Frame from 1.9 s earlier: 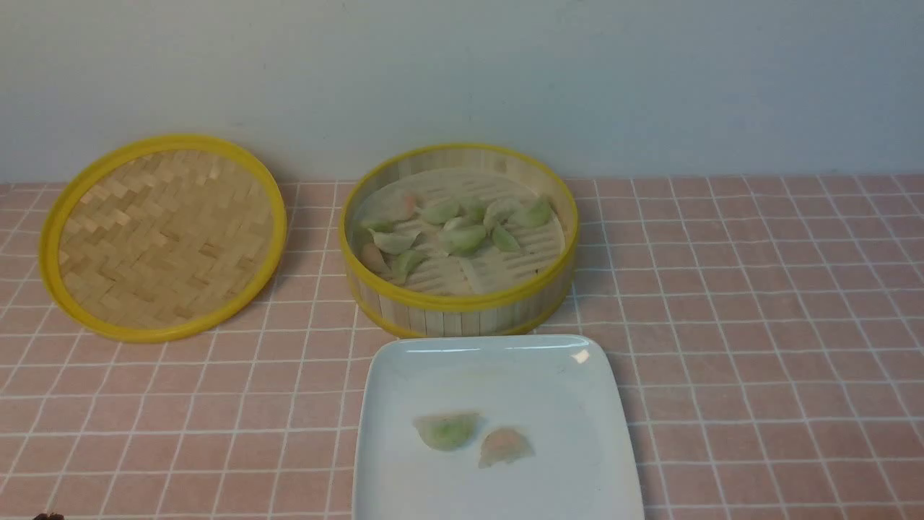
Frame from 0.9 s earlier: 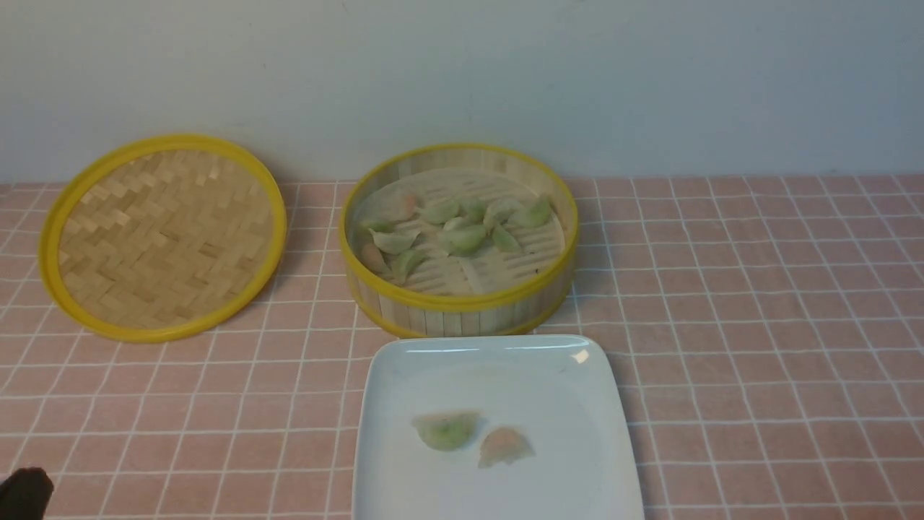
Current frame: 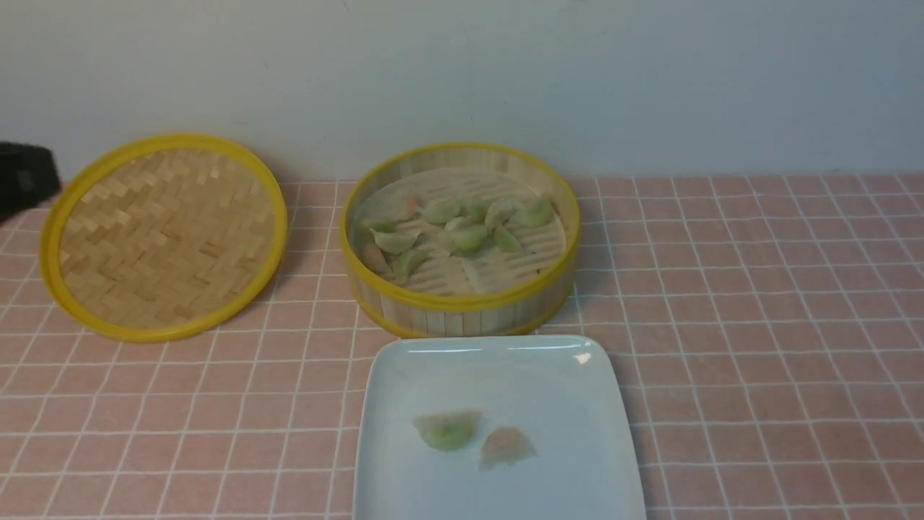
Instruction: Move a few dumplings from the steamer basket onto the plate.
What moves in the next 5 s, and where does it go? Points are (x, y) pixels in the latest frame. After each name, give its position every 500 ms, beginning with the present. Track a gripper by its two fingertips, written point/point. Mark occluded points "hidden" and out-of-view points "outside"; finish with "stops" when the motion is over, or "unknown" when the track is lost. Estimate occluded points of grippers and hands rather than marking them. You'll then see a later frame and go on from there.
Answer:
small green dumpling: (407, 264) (407, 264) (407, 264) hidden (397, 224) (448, 325) (505, 415) stops
robot's left gripper: (52, 176)/(52, 176) (303, 299)/(303, 299) (402, 242)/(409, 245) (398, 255)/(425, 267) (397, 220)/(412, 225) (470, 315)/(487, 321) (472, 366)/(509, 383) (408, 207)/(409, 207) (238, 334)/(238, 334) (197, 386)/(197, 386) (185, 364)/(185, 364)
robot's right gripper: outside outside (921, 266)/(921, 266) (906, 263)/(907, 263) (899, 262)/(899, 261) (884, 246)/(884, 246) (833, 228)/(834, 228) (620, 133)/(620, 133) (498, 213)/(517, 203) (503, 234)/(512, 229) (546, 272)/(558, 265)

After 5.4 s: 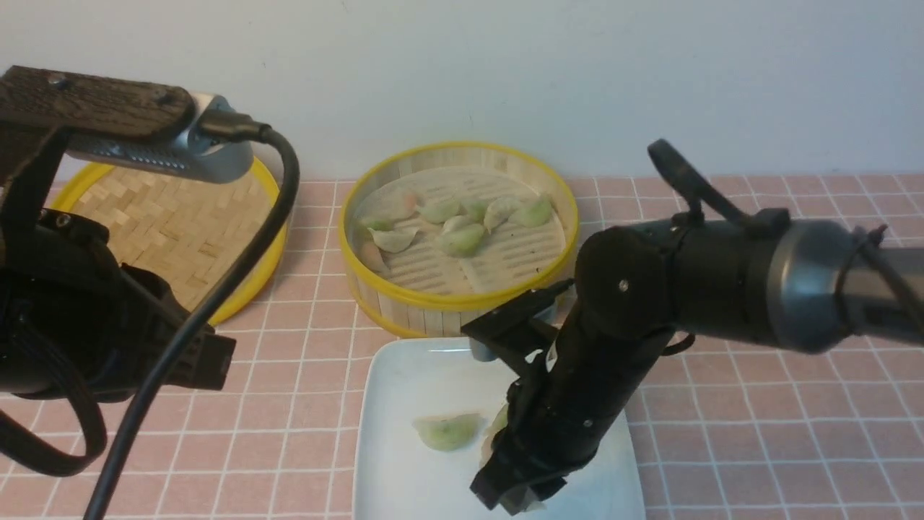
small green dumpling: (525, 500) (506, 505) (491, 508) (491, 508) (491, 508) (490, 509) stops
plump green dumpling: (533, 212) (533, 212) (533, 212) (541, 213) (541, 198) (517, 164) (523, 321) (529, 478) (530, 510) stops
robot's left gripper: (196, 343)/(196, 343) (194, 343)/(194, 343) (175, 373)/(175, 373) (171, 379)/(171, 379) (168, 383)/(168, 383) (163, 380)/(163, 380) (170, 367)/(170, 367) (176, 357)/(176, 357) (215, 290)/(215, 290) (235, 256)/(235, 256) (142, 324)/(142, 324)
robot's right gripper: (515, 497)/(528, 487) (478, 381)/(518, 346) (495, 199)/(530, 177) (514, 220)/(543, 192) (522, 200)/(528, 195) (485, 119)/(492, 115) (521, 405)/(529, 401) (493, 417)/(539, 396) (905, 213)/(906, 213) outside outside

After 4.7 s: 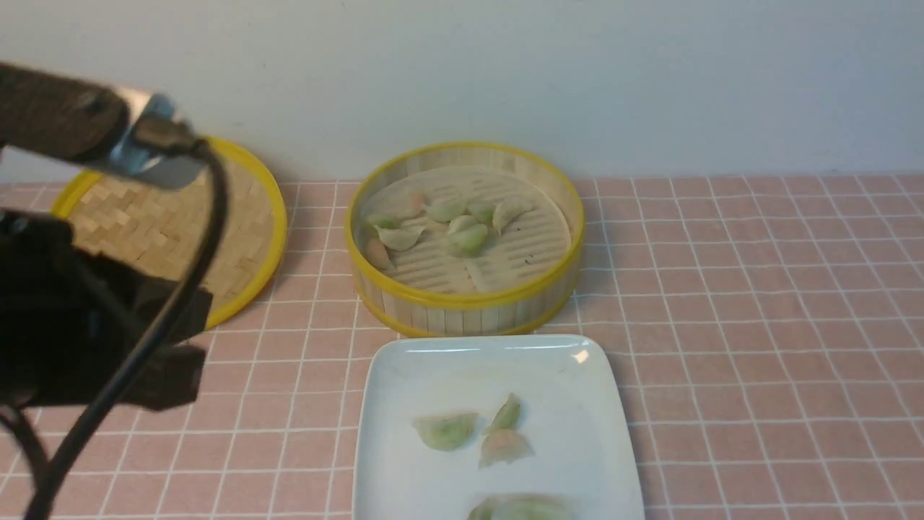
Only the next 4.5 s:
robot's left gripper: (200, 309)/(200, 309) (127, 341)/(127, 341) (121, 344)/(121, 344) (35, 486)/(35, 486) outside stops

